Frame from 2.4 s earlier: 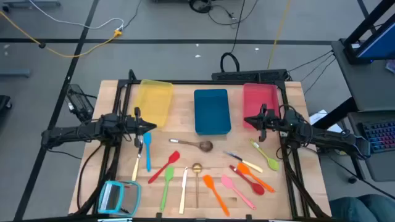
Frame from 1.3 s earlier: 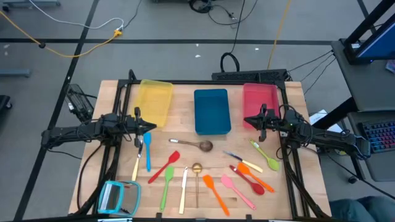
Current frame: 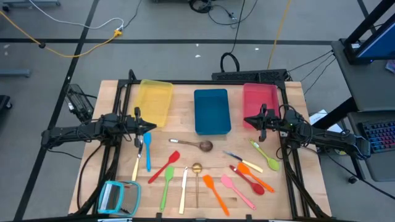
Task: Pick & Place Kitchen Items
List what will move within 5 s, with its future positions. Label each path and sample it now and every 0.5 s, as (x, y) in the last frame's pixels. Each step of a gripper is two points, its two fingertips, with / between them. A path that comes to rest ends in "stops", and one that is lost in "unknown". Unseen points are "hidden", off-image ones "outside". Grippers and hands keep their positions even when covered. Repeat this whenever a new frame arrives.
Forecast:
robot's right gripper: (244, 121)/(244, 121) (244, 121)/(244, 121) (244, 121)/(244, 121) (244, 121)/(244, 121) (244, 121)/(244, 121) (244, 121)/(244, 121) (244, 121)/(244, 121) (244, 121)/(244, 121) (244, 121)/(244, 121) (244, 120)/(244, 120) (248, 110)/(248, 110)

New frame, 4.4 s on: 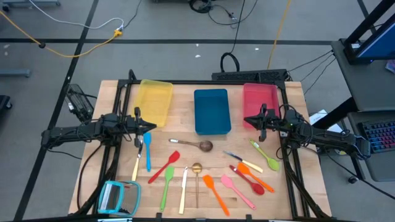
lime green spoon with metal handle: (265, 155) (265, 155) (265, 155) (265, 155) (265, 155) (265, 155) (265, 155) (265, 156) (258, 154) (245, 140) (248, 117)
robot's left gripper: (157, 126)/(157, 127) (156, 122)/(156, 124) (156, 122)/(156, 123) (154, 115)/(155, 120) (163, 108)/(164, 114) (177, 106)/(178, 110) (180, 104)/(181, 108) stops
robot's right gripper: (244, 121)/(244, 121) (248, 110)/(248, 110) (242, 120)/(242, 115) (230, 126)/(231, 120) (229, 145)/(229, 141) (257, 152)/(260, 149) (261, 156)/(264, 153) (264, 155)/(265, 154) (255, 159)/(255, 158) (237, 140)/(238, 140) (243, 114)/(244, 113)

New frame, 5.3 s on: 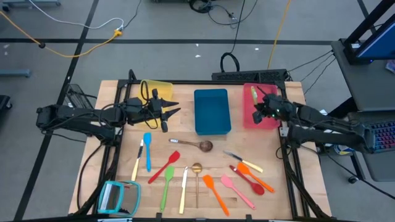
lime green spoon with metal handle: (257, 104) (263, 110) stops
brown ladle: (193, 145) (193, 145) (193, 145) (193, 145) (193, 145) (193, 145) (193, 144) (193, 144) (195, 147) (195, 144) (196, 135)
robot's left gripper: (180, 103)/(181, 108) (180, 104)/(181, 109) (180, 104)/(181, 109) (179, 105)/(181, 110) (184, 123)/(184, 128) (186, 137)/(185, 142) (188, 141)/(188, 148) (188, 143)/(188, 144) (193, 145)/(193, 147) (193, 141)/(193, 143) (192, 131)/(192, 133)
robot's right gripper: (255, 105)/(256, 104) (261, 111)/(262, 110) (258, 109)/(261, 108) (240, 105)/(243, 100) (233, 110)/(234, 103) (230, 117)/(230, 110) (225, 120)/(226, 112) (225, 121)/(226, 113) (221, 137)/(220, 129) (206, 144)/(205, 136) (198, 136)/(200, 128)

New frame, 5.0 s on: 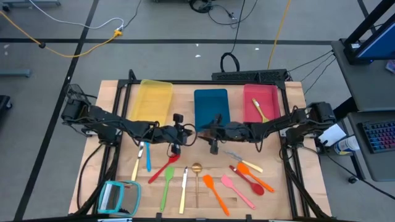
brown ladle: (196, 135) (197, 132) (200, 131) (204, 129) (217, 115) (248, 99) (252, 107) (254, 112) stops
robot's right gripper: (198, 136)/(200, 128) (198, 132)/(199, 124) (197, 130)/(197, 128) (201, 127)/(202, 126) (217, 115)/(218, 113) (247, 100)/(249, 99) (251, 108)/(253, 108) (251, 112)/(253, 111) (248, 108)/(251, 106) (241, 100)/(245, 96) (234, 117)/(236, 111)

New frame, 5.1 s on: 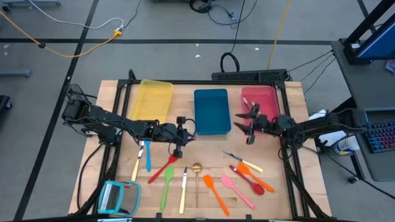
dark red spoon: (248, 180) (248, 180) (248, 180) (248, 180) (248, 180) (248, 180) (248, 180) (248, 180) (249, 179) (245, 174) (240, 161)
robot's left gripper: (196, 138)/(196, 140) (197, 148)/(195, 155) (196, 154)/(194, 161) (198, 146)/(196, 152) (199, 137)/(198, 143) (199, 127)/(199, 133) (199, 123)/(199, 129) stops
robot's right gripper: (234, 122)/(235, 115) (235, 135)/(234, 128) (233, 143)/(232, 137) (218, 156)/(218, 149) (225, 177)/(225, 171) (242, 182)/(246, 177) (246, 181)/(249, 176) (247, 185)/(251, 180) (248, 181)/(250, 178) (246, 180)/(247, 179) (235, 162)/(236, 160)

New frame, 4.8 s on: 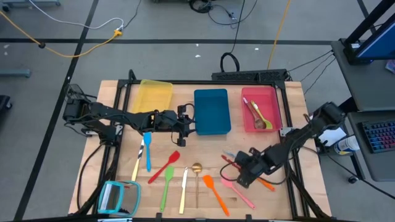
dark red spoon: (241, 169) (238, 148) (237, 126) (247, 114) (261, 110) (264, 111) stops
robot's left gripper: (199, 123)/(199, 129) (199, 123)/(199, 129) (199, 123)/(199, 129) (199, 123)/(199, 129) (199, 123)/(199, 129) (199, 123)/(199, 129) (199, 123)/(199, 129) (199, 123)/(199, 129) (199, 138)/(197, 144) (198, 151)/(194, 157) (189, 173)/(184, 179)
robot's right gripper: (239, 171)/(240, 170) (233, 146)/(233, 145) (233, 123)/(234, 122) (249, 109)/(250, 108) (264, 110)/(266, 110) (264, 113)/(266, 112) (263, 114)/(268, 112) (251, 110)/(255, 108) (231, 110)/(233, 108) (219, 131)/(220, 128) (213, 143)/(214, 139)

